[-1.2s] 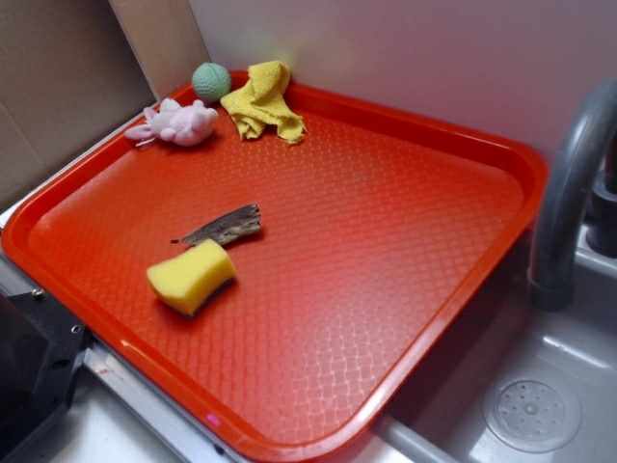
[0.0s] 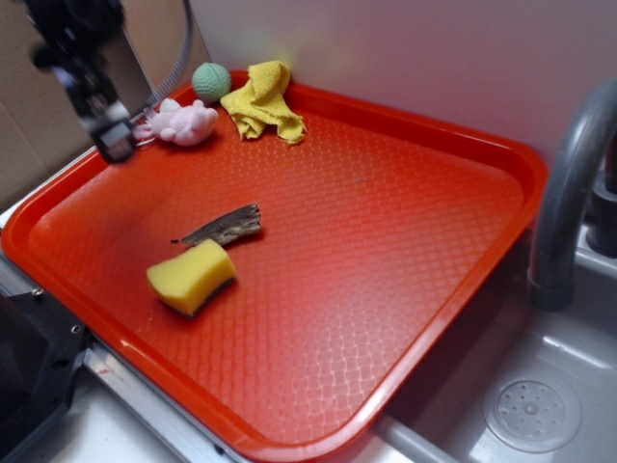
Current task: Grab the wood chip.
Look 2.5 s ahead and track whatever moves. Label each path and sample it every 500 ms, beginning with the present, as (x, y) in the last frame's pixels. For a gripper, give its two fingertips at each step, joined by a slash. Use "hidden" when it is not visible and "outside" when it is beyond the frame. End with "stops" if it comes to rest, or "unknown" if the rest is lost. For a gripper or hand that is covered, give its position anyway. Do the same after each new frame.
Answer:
brown wood chip: (228, 227) (229, 228) (230, 227) (221, 224) (206, 223) (191, 222)
yellow sponge: (192, 277) (195, 284) (198, 291) (195, 288) (191, 283) (187, 278)
robot's right gripper: (130, 132)/(153, 167) (194, 192)/(215, 230) (214, 206)/(231, 244) (233, 208)/(249, 248) (237, 213)/(249, 237) (205, 199)/(218, 219)

